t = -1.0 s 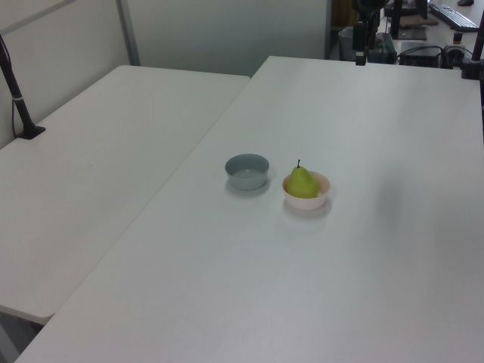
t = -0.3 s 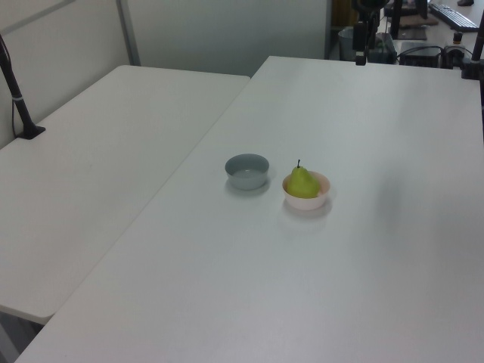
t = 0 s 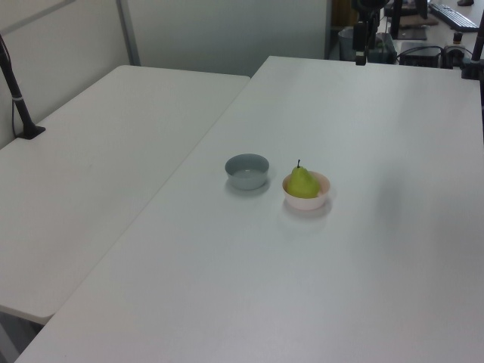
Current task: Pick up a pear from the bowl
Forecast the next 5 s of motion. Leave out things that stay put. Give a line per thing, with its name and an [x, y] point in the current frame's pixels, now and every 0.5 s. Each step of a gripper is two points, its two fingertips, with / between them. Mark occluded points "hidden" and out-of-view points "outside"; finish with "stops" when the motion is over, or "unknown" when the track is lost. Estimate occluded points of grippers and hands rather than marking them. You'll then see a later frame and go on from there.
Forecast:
green pear: [302, 185] [302, 185] [302, 185] [302, 185] [302, 185] [302, 185] [302, 185] [302, 185] [302, 185] [302, 185] [305, 166]
gripper: [370, 50]/[361, 65] [361, 57]/[356, 73] [346, 78]/[346, 96] [330, 106]/[329, 125] [318, 139]/[317, 160] [311, 159]/[310, 180] [306, 170]/[305, 189] [306, 175]/[305, 193] [305, 178]/[304, 195] [305, 179]/[304, 194] [308, 159]/[307, 174]

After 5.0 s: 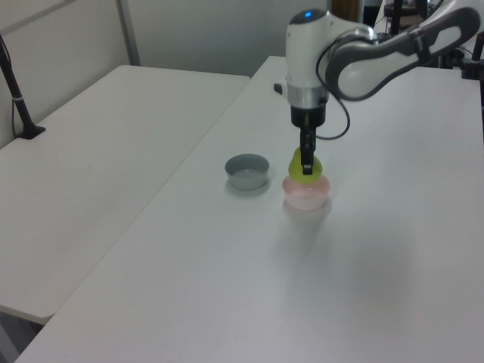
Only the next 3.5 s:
green pear: [305, 166] [311, 133] [322, 108] [325, 117] [321, 131] [319, 139] stops
gripper: [308, 159]/[307, 174] [315, 125]/[313, 139] [327, 100]/[324, 112] [331, 106]/[327, 118] [325, 125]/[321, 136] [323, 132]/[319, 144] [322, 114]/[315, 131] [335, 88]/[326, 104]

